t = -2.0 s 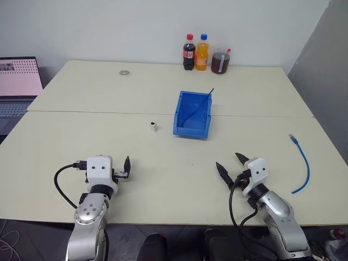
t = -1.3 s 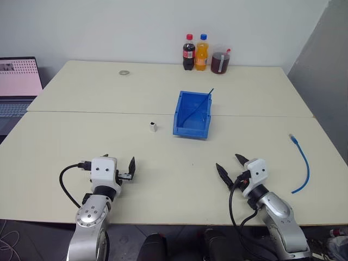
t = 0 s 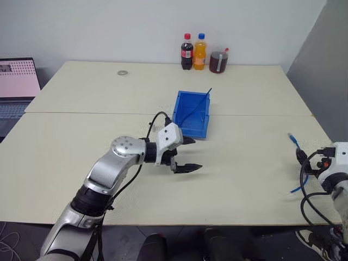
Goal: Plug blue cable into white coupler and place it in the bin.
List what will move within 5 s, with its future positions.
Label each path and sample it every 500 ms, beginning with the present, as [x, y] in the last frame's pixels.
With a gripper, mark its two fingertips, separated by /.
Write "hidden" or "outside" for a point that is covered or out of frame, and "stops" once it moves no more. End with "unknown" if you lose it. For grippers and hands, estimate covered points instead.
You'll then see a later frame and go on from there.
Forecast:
blue network cable: [304, 162] [306, 163] [304, 164] [283, 165] [200, 169] [195, 164] [192, 164] [193, 163] [195, 162] [217, 148] [232, 133]
left gripper: [196, 141]/[203, 166] [205, 141]/[210, 166] [206, 141]/[210, 166] [181, 153]/[187, 176] [130, 163]/[141, 182] [128, 164]/[140, 182] [148, 156]/[158, 175] [155, 160]/[161, 175] [158, 166]/[160, 171] [174, 158]/[176, 162] [181, 151]/[183, 154]
right gripper: [297, 148]/[318, 151] [297, 163]/[311, 162] [302, 165]/[306, 163] [277, 163]/[279, 160] [195, 167]/[196, 164] [189, 169]/[190, 158] [198, 182]/[200, 157] [198, 180]/[202, 155] [201, 177]/[207, 152] [198, 181]/[208, 159] [190, 158]/[202, 147]

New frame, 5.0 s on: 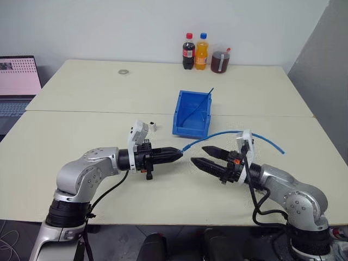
blue network cable: [232, 133] [239, 127] [241, 126] [239, 127] [238, 127] [244, 126] [245, 127] [245, 127] [246, 128] [246, 128] [251, 140]
white coupler: [153, 127] [153, 127] [153, 127] [153, 127] [153, 127] [153, 127] [153, 127] [153, 127] [153, 127] [154, 127] [157, 166]
left gripper: [181, 151]/[183, 154] [185, 148]/[186, 152] [185, 147]/[187, 152] [185, 149]/[188, 153] [182, 151]/[186, 159] [156, 146]/[170, 159] [153, 138]/[169, 149] [150, 129]/[167, 138] [150, 125]/[163, 130] [153, 127]/[160, 129] [157, 162]/[163, 171]
right gripper: [190, 158]/[202, 147] [184, 148]/[195, 140] [183, 146]/[187, 142] [183, 147]/[186, 143] [183, 147]/[185, 144] [189, 147]/[191, 144] [190, 147]/[192, 143] [191, 146]/[193, 143] [191, 146]/[194, 143] [192, 147]/[194, 144] [197, 166]/[200, 162]

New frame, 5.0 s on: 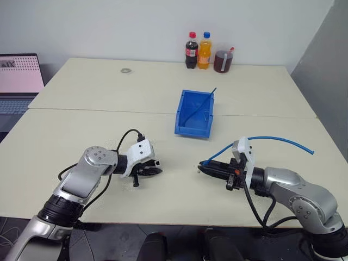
blue network cable: [251, 140] [231, 139] [215, 138] [204, 140] [195, 141] [192, 141] [190, 141] [188, 141] [188, 143] [202, 122] [231, 70]
white coupler: [157, 166] [163, 172] [164, 172] [164, 172] [164, 172] [164, 173] [165, 174] [165, 176] [165, 178] [173, 158] [191, 106]
left gripper: [157, 162]/[163, 171] [163, 168]/[168, 178] [163, 168]/[169, 178] [163, 168]/[169, 179] [163, 169]/[169, 179] [163, 169]/[169, 179] [164, 170]/[170, 181] [164, 172]/[169, 182] [158, 171]/[163, 185] [152, 155]/[158, 177] [155, 127]/[165, 149]
right gripper: [197, 166]/[200, 162] [182, 165]/[184, 160] [172, 165]/[173, 160] [167, 168]/[167, 162] [163, 170]/[163, 164] [162, 171]/[162, 165] [163, 172]/[163, 167] [162, 175]/[162, 169] [161, 176]/[162, 171] [170, 154]/[171, 149] [191, 99]/[192, 96]

